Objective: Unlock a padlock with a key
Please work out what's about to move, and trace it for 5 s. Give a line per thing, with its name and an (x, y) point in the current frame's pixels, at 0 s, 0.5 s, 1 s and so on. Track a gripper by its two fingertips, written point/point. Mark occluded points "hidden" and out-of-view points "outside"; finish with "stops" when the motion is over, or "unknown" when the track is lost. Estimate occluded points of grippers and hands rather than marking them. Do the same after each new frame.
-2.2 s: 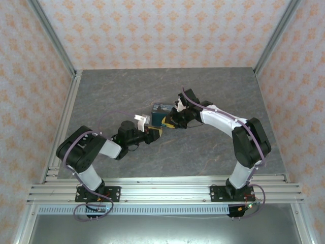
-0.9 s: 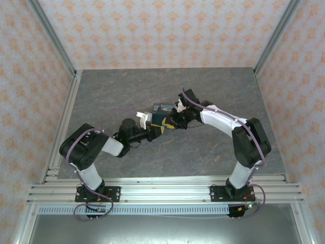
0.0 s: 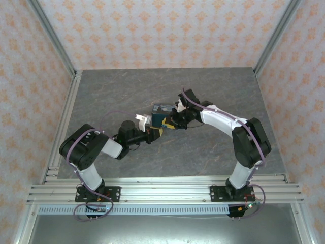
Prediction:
Starry Night patterned tin box: (168, 116) (168, 116) (168, 116) (168, 116) (168, 116) (168, 116) (171, 117) (173, 118) (174, 119) stops
small teal padlock: (164, 126) (164, 126) (165, 126) (165, 126) (165, 126) (165, 127) (168, 129) (170, 132) (174, 135) (176, 137) (177, 138)
small metal keys on a ring: (162, 129) (163, 128) (164, 128) (164, 128) (164, 128) (164, 129) (167, 131) (169, 134) hidden hidden (178, 144)
robot's left gripper: (162, 129)/(163, 130) (163, 127)/(164, 127) (163, 126)/(164, 127) (163, 126)/(164, 127) (163, 127)/(163, 128) (164, 128)/(164, 128) (167, 131)/(167, 131) (170, 136)/(170, 136) (174, 140)/(174, 140) (174, 143)/(174, 143) (178, 146)/(178, 146)
robot's right gripper: (164, 126)/(165, 126) (164, 126)/(165, 126) (164, 126)/(165, 126) (164, 126)/(165, 126) (164, 126)/(165, 126) (164, 126)/(165, 127) (166, 129)/(168, 129) (168, 132)/(170, 133) (171, 135)/(172, 136) (169, 135)/(169, 135) (165, 134)/(166, 134)

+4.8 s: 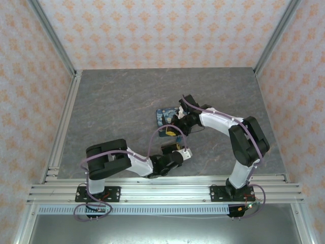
small teal padlock: (178, 139) (175, 137) (172, 135) (173, 136) (172, 137) (172, 136) (172, 136) (172, 136) (173, 136) (178, 137) (180, 137)
small metal keys on a ring: (178, 144) hidden hidden (170, 140) (170, 140) (170, 140) (170, 139) hidden (170, 142) (175, 142) (178, 141)
robot's left gripper: (179, 146)/(179, 146) (171, 142)/(171, 142) (169, 141)/(169, 141) (170, 140)/(170, 141) (170, 140)/(170, 140) (171, 140)/(171, 140) (171, 140)/(171, 140) (169, 136)/(174, 140) (164, 136)/(168, 139) (163, 136)/(167, 139) (161, 133)/(165, 135)
robot's right gripper: (165, 134)/(166, 134) (166, 135)/(167, 135) (170, 131)/(176, 133) (175, 137)/(182, 141) (168, 137)/(175, 140) (168, 137)/(174, 140) (171, 137)/(172, 138) (172, 137)/(172, 138) (172, 138)/(172, 138) (175, 139)/(176, 139) (179, 139)/(179, 139)

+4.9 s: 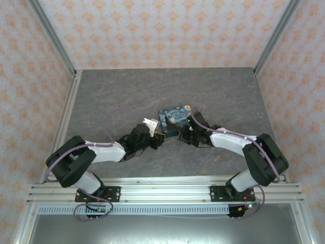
small teal padlock: (180, 137) (181, 134) (181, 133) (180, 131) (181, 129) (183, 127) (185, 125) (189, 123) (191, 127) (189, 137) (186, 147)
small metal keys on a ring: (178, 142) (179, 138) (178, 137) (178, 134) (179, 132) (180, 130) (183, 128) (187, 126) (190, 130) (187, 141) (184, 153)
robot's left gripper: (161, 133)/(165, 135) (159, 133)/(163, 135) (155, 133)/(160, 135) (150, 133)/(155, 135) (147, 132)/(152, 134) (145, 133)/(151, 134) (143, 132)/(149, 134) (131, 128)/(149, 133) (124, 128)/(144, 131) (121, 133)/(140, 134) (123, 136)/(141, 136)
robot's right gripper: (178, 139)/(179, 140) (180, 135)/(180, 135) (180, 135)/(180, 135) (180, 132)/(180, 132) (180, 131)/(180, 131) (182, 128)/(182, 128) (185, 125)/(185, 125) (192, 118)/(192, 118) (188, 129)/(188, 129) (185, 152)/(185, 152) (182, 156)/(183, 156)

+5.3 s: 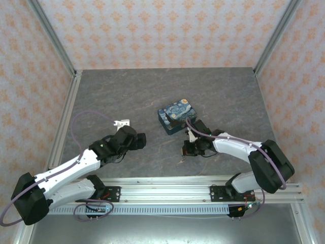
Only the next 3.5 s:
robot's left gripper: (124, 137)/(142, 136) (123, 137)/(142, 136) (104, 118)/(125, 117) (94, 121)/(114, 122) (96, 117)/(115, 116) (99, 113)/(117, 113) stops
robot's right gripper: (182, 155)/(182, 155) (186, 151)/(191, 150) (200, 124)/(219, 121) (223, 117)/(243, 119) (225, 116)/(244, 120) (225, 114)/(244, 118) (222, 112)/(240, 115) (222, 113)/(240, 116)

